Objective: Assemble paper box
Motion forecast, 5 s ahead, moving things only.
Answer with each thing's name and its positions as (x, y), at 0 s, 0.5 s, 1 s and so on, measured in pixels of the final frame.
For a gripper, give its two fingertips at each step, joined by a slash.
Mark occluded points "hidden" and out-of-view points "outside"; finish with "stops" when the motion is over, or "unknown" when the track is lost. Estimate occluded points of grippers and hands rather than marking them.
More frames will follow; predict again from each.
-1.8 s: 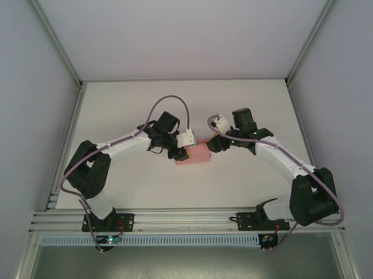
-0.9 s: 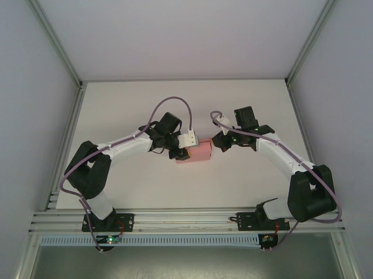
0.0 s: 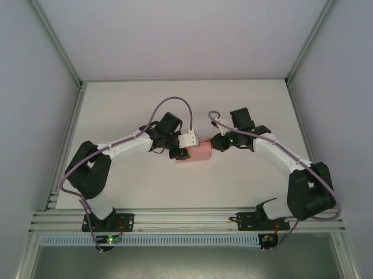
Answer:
pink paper box: (194, 151) (197, 149) (198, 147) (199, 145) (201, 146) (202, 146) (203, 148) (202, 149) (201, 147) stops
robot's left gripper: (189, 147)/(190, 155) (193, 146)/(194, 154) (195, 146)/(195, 155) (195, 144)/(196, 152) (196, 144)/(197, 153) (197, 144)/(198, 152) (197, 145)/(198, 153) (197, 145)/(198, 153) (194, 143)/(196, 153) stops
robot's right gripper: (210, 142)/(212, 140) (213, 140)/(214, 140) (215, 140)/(216, 141) (214, 137)/(215, 137) (217, 138)/(218, 138) (219, 139)/(220, 139) (219, 141)/(219, 141) (218, 141)/(218, 141) (217, 142)/(217, 142) (214, 137)/(214, 137) (216, 140)/(216, 140)

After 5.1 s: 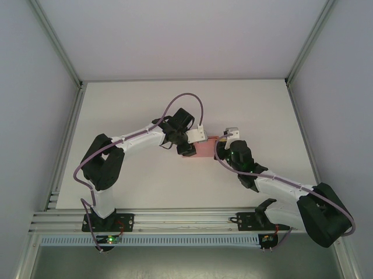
robot's left gripper: (193, 142)/(195, 152) (191, 139)/(196, 153) (190, 132)/(199, 149) (179, 131)/(187, 141) (178, 135)/(180, 137) (178, 136)/(181, 139) (180, 137)/(180, 138) (178, 139)/(179, 139) (178, 137)/(179, 137) (178, 137)/(178, 137) (178, 140)/(178, 140)

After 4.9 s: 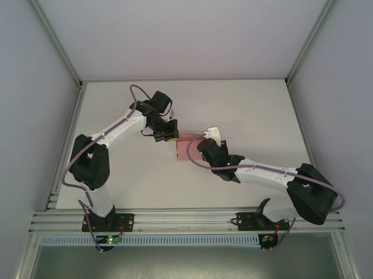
pink paper box: (194, 147) (194, 149) (194, 150) (194, 151) (193, 152) (190, 153) stops
robot's left gripper: (178, 140)/(178, 139) (177, 143)/(178, 143) (178, 145)/(179, 145) (178, 147)/(178, 147) (177, 148)/(186, 148) (165, 146)/(185, 143) (164, 147)/(181, 139) (166, 148)/(181, 138) (171, 146)/(181, 138) (173, 143)/(181, 136) (173, 143)/(181, 138)
robot's right gripper: (210, 142)/(210, 142) (209, 141)/(209, 141) (210, 143)/(210, 143) (210, 144)/(210, 144) (209, 144)/(209, 144) (206, 144)/(206, 144) (205, 144)/(205, 144) (204, 144)/(204, 144) (204, 145)/(205, 145) stops

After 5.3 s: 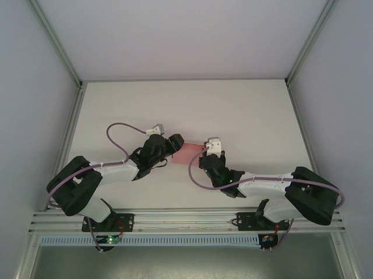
pink paper box: (190, 155) (192, 150) (194, 149) (198, 150) (201, 149) (203, 150) (204, 150) (204, 149) stops
robot's left gripper: (175, 143)/(183, 138) (177, 139)/(186, 135) (180, 138)/(188, 135) (182, 140)/(191, 137) (185, 141)/(193, 139) (187, 141)/(195, 139) (188, 141)/(196, 139) (189, 142)/(197, 140) (189, 142)/(197, 141) (189, 142)/(193, 141) (189, 141)/(192, 141)
robot's right gripper: (205, 147)/(205, 147) (208, 143)/(208, 143) (202, 146)/(210, 144) (199, 145)/(214, 144) (206, 142)/(220, 145) (209, 142)/(225, 147) (219, 139)/(232, 145) (221, 141)/(227, 145) (222, 141)/(224, 143) stops

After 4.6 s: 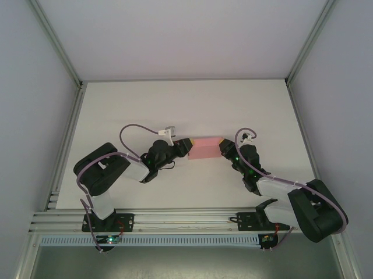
pink paper box: (206, 148) (206, 147) (207, 147) (208, 146) (208, 146) (207, 147) (206, 148) (207, 147) (208, 147) (209, 147) (197, 138)
robot's left gripper: (189, 142)/(193, 141) (189, 141)/(192, 140) (191, 139)/(194, 139) (193, 138)/(195, 138) (192, 140)/(198, 139) (189, 139)/(202, 138) (176, 129)/(193, 128) (136, 128)/(156, 123) (124, 136)/(144, 131) (121, 139)/(141, 133) (120, 140)/(140, 134)
robot's right gripper: (222, 140)/(224, 142) (222, 140)/(223, 141) (223, 140)/(224, 140) (224, 139)/(225, 140) (223, 139)/(226, 141) (221, 141)/(229, 146) (219, 132)/(234, 135) (198, 146)/(207, 128) (201, 152)/(204, 134) (207, 150)/(208, 143) (196, 139)/(197, 131)

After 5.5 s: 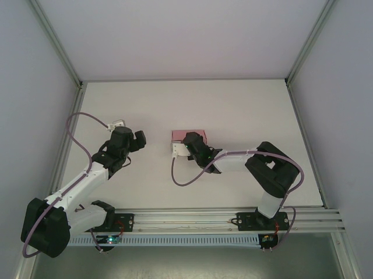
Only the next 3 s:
robot's left gripper: (119, 140)/(140, 134) (119, 141)/(139, 135) (119, 141)/(139, 135) (115, 137)/(136, 133) (110, 135)/(130, 134) (108, 129)/(128, 128) (109, 129)/(129, 128)
robot's right gripper: (188, 142)/(188, 135) (190, 154)/(190, 138) (189, 157)/(192, 137) (234, 124)/(257, 120) (245, 131)/(266, 131) (241, 125)/(261, 123) (242, 125)/(262, 125)

